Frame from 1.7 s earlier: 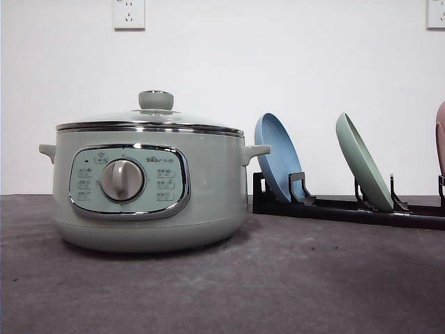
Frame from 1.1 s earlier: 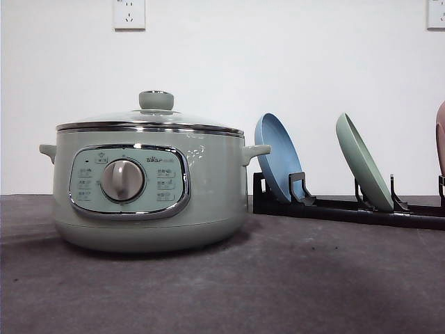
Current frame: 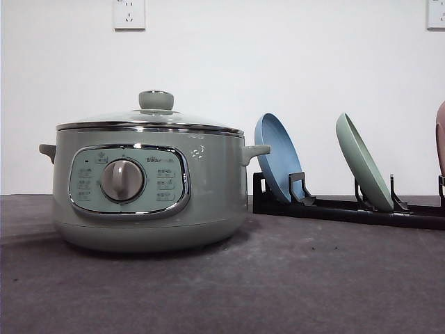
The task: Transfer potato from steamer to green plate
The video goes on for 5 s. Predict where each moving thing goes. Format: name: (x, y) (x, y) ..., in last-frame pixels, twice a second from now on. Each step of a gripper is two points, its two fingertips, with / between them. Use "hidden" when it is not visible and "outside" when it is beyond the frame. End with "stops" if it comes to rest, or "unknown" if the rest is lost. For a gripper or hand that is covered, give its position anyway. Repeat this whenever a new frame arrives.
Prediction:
green plate: (364, 163) (364, 163) (364, 163) (364, 163) (364, 163) (364, 163) (364, 163) (363, 163) (362, 117) (371, 79) (384, 45)
right gripper: outside outside outside outside (327, 79)/(380, 108) (312, 93)/(358, 117) (317, 105)/(350, 120) (334, 122)/(344, 118) (333, 75)/(344, 71) outside outside

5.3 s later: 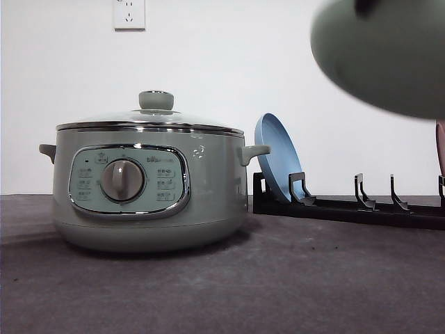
green plate: (400, 56) (405, 168) (395, 229) (392, 260) (391, 272) stops
left gripper: outside outside outside outside outside outside outside outside (97, 50)/(149, 23) (125, 87)/(180, 74) (135, 98)/(189, 86)
right gripper: (362, 17)/(372, 3) (372, 151)/(382, 138) (364, 239)/(374, 225) (347, 289)/(360, 268) (296, 206)/(342, 195) (284, 29)/(332, 71) (348, 0)/(391, 2) outside outside outside outside

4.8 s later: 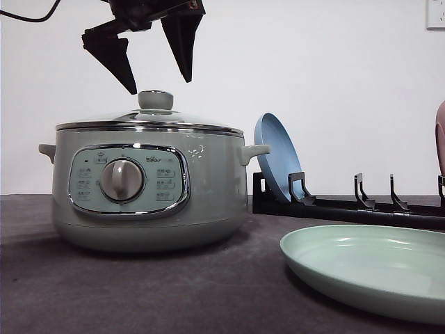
glass steamer lid: (150, 118) (150, 118) (151, 118) (152, 118) (149, 103) (149, 85) (84, 87) (15, 90) (4, 90) stops
left gripper: (134, 94)/(188, 82) (137, 102)/(189, 91) (141, 105)/(181, 98) (144, 106)/(174, 104) (140, 83)/(171, 81) (140, 65)/(171, 60) (75, 67)/(107, 64) (5, 70)/(39, 70) (0, 70)/(27, 70) stops
right gripper: outside outside outside outside outside outside outside outside (323, 0)/(359, 17) (188, 43)/(220, 67) (158, 98)/(192, 117)

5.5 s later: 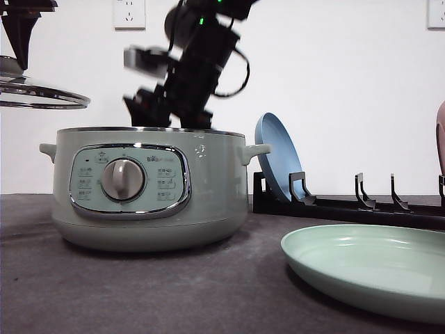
orange-brown potato: hidden hidden hidden (171, 122) hidden hidden (398, 192) (400, 208) (403, 237) (403, 249) (403, 249)
right gripper: (136, 153)/(172, 166) (138, 166)/(161, 173) (145, 144)/(169, 145) (150, 119)/(179, 115) outside outside (363, 186)/(410, 181) (366, 203)/(412, 197) (369, 233)/(414, 225) (357, 238)/(426, 234) (373, 51)/(436, 82)

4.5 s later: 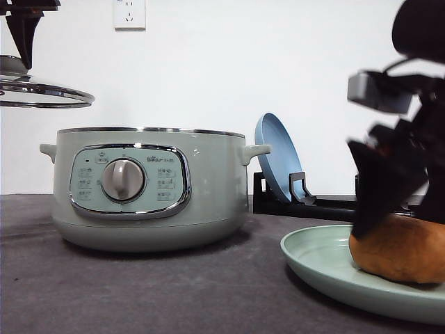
glass steamer lid: (6, 89) (6, 89) (7, 90) (65, 86) (137, 80) (145, 95) (145, 114) (149, 115) (152, 117) stops
left gripper: (0, 70)/(29, 70) (0, 70)/(29, 70) (0, 71)/(31, 70) (58, 68)/(89, 67) (127, 60)/(159, 57) (136, 74)/(169, 73) (137, 100)/(169, 97) (141, 103)/(172, 99) (145, 106)/(175, 103) (143, 108)/(181, 104) (136, 96)/(181, 90)
right gripper: (355, 237)/(428, 233) (374, 38)/(437, 71) outside outside outside outside outside outside outside outside outside

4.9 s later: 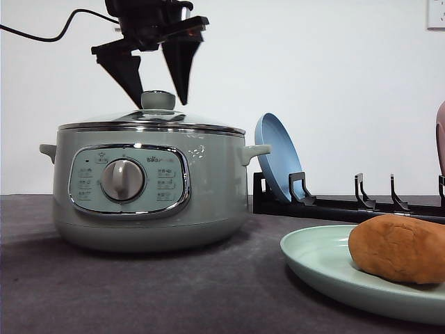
left gripper: (142, 109)/(185, 105) (112, 44)/(164, 30) outside outside outside outside outside outside outside outside outside

